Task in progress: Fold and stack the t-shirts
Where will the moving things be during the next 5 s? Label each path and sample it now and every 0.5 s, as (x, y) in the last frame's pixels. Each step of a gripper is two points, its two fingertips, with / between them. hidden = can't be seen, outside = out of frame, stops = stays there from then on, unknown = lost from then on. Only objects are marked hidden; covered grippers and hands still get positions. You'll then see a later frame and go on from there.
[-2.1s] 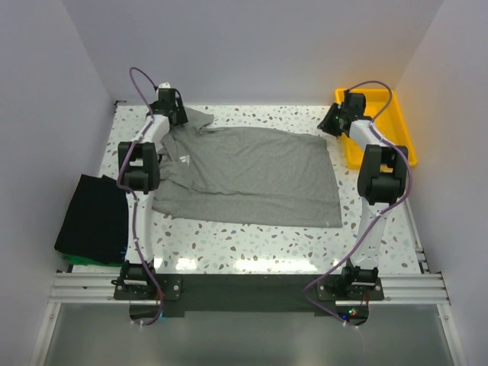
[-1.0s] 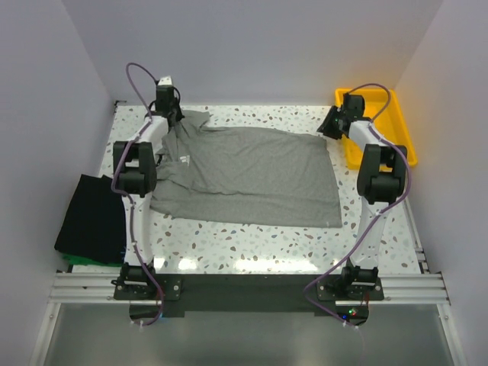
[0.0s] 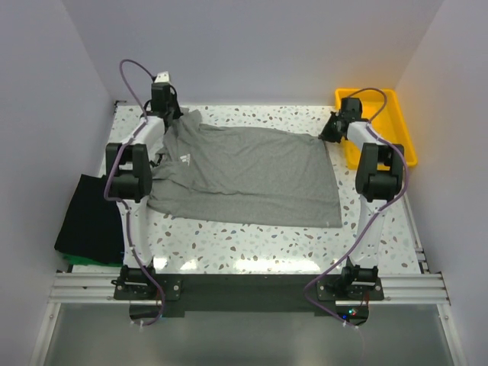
robot's left gripper: (176, 110)/(177, 110) (171, 107)/(172, 107) (165, 107)/(167, 107) (165, 122)/(166, 122) (164, 122)/(166, 121) (164, 122)/(166, 121) (164, 122)/(166, 121) (163, 110)/(165, 109) (161, 108)/(163, 107) (158, 109)/(159, 108) (161, 112)/(162, 111)
robot's right gripper: (320, 137)/(320, 137) (327, 131)/(327, 131) (328, 142)/(328, 143) (325, 155)/(330, 158) (326, 144)/(331, 148) (324, 152)/(330, 155) (326, 153)/(327, 154) (328, 139)/(328, 139) (328, 130)/(328, 130) (333, 129)/(333, 129) (330, 137)/(330, 137)

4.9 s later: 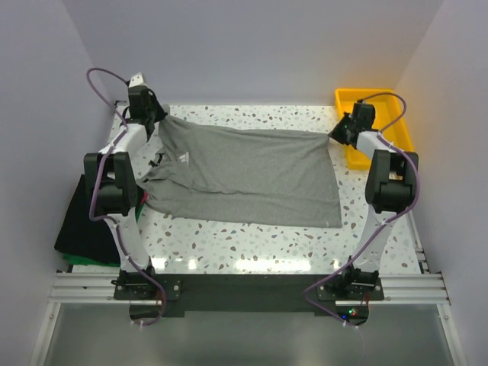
gray t-shirt: (243, 173) (243, 180) (243, 182) (244, 185) (244, 187) (244, 187) (244, 187) (245, 188) (236, 188) (228, 187) (228, 177)
robot's left gripper: (161, 110)/(162, 109) (155, 122)/(156, 121) (150, 147)/(151, 146) (144, 156)/(145, 155) (146, 167)/(147, 166) (142, 168)/(153, 156) (186, 172)/(198, 164) (192, 180)/(203, 174) (193, 158)/(203, 153) (224, 130)/(237, 128) (237, 130)/(254, 128)
robot's right gripper: (330, 135)/(330, 135) (335, 144)/(335, 144) (336, 167)/(336, 167) (336, 176)/(336, 176) (332, 183)/(336, 186) (316, 168)/(323, 171) (296, 162)/(305, 163) (300, 175)/(309, 177) (286, 202)/(293, 205) (229, 226)/(236, 227) (229, 221)/(237, 221)

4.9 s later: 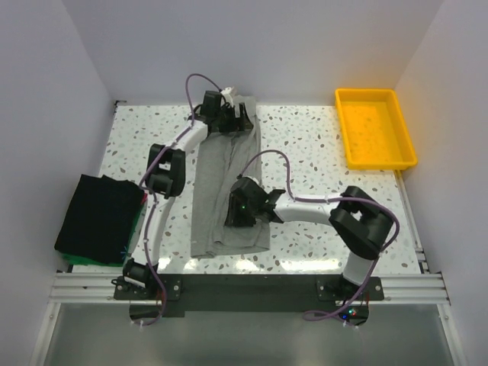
robot's left gripper: (238, 129)/(254, 127) (217, 123)/(235, 118) (189, 210)/(204, 202) (183, 229)/(196, 222) (181, 238)/(197, 231) (189, 236)/(190, 235) (189, 237)/(189, 237) (180, 236)/(180, 236) (180, 248)/(195, 241) (192, 242)/(192, 242) (185, 242)/(185, 242)
robot's right gripper: (226, 223)/(234, 223) (245, 223)/(254, 222) (251, 235)/(259, 232) (266, 243)/(269, 242) (264, 247)/(270, 245) (272, 250)/(273, 250) (270, 246)/(275, 245) (238, 244)/(243, 242) (225, 247)/(233, 243) (234, 240)/(235, 240) (271, 227)/(272, 227)

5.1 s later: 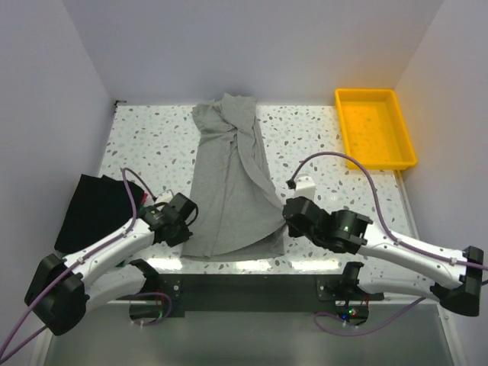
robot's left gripper: (184, 240)/(184, 240) (183, 240)/(183, 240) (183, 241)/(183, 241) (183, 240)/(183, 240) (183, 240)/(183, 240) (184, 241)/(184, 241) (185, 238)/(185, 238) (186, 231)/(197, 228) (199, 249)/(210, 250) (205, 249)/(216, 250) (207, 250)/(213, 250)
robot's right gripper: (287, 221)/(288, 220) (304, 221)/(306, 221) (297, 224)/(305, 222) (295, 229)/(301, 229) (287, 235)/(293, 234) (286, 234)/(290, 233) (291, 228)/(291, 228) stops

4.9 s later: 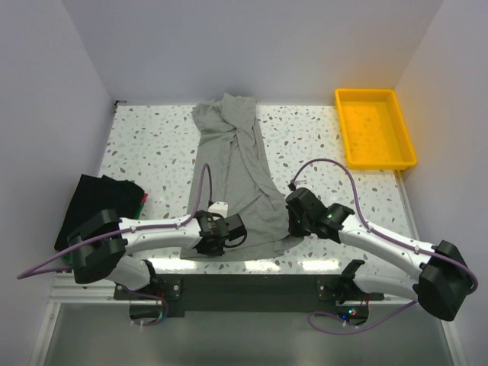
gray t-shirt: (236, 186) (236, 186) (238, 176) (224, 151) (166, 176) (147, 198) (159, 196) (165, 192) (168, 194) (172, 221) (168, 226)
robot's left gripper: (207, 249)/(214, 250) (209, 247)/(209, 247) (194, 205)/(194, 205) (97, 113)/(97, 113) (0, 98)/(0, 98) (108, 104)/(108, 104) (158, 79)/(158, 79) (153, 71)/(153, 71) (151, 83)/(151, 83) (157, 149)/(157, 149) (113, 171)/(113, 171)
robot's right gripper: (290, 230)/(290, 230) (290, 229)/(290, 229) (299, 204)/(299, 204) (347, 93)/(347, 93) (412, 45)/(412, 45) (255, 142)/(255, 142) (215, 208)/(219, 207) (212, 214)/(219, 214) (231, 196)/(242, 200) (218, 215)/(230, 218) (213, 224)/(226, 226)

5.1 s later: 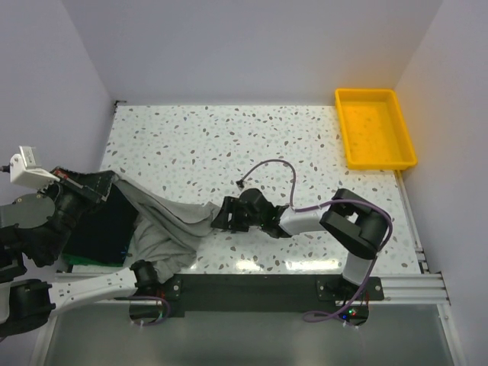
gray t-shirt: (168, 226) (168, 226) (161, 223) (157, 221) (154, 218) (153, 218) (153, 218) (162, 215) (211, 186) (244, 127) (245, 105)
robot's left gripper: (114, 171)/(114, 171) (107, 168)/(107, 168) (95, 160)/(95, 160) (88, 151)/(88, 151) (81, 144)/(81, 144) (76, 143)/(76, 143) (74, 145)/(74, 145) (88, 144)/(88, 144) (176, 122)/(176, 122) (158, 18)/(158, 18) (83, 8)/(83, 8)
robot's right gripper: (212, 224)/(225, 226) (217, 204)/(228, 202) (208, 214)/(220, 208) (203, 211)/(215, 204) (197, 214)/(206, 208) (201, 218)/(211, 215) (210, 217)/(213, 217) (223, 209)/(223, 209) (280, 127)/(280, 127) (343, 36)/(343, 36) (435, 23)/(435, 23)

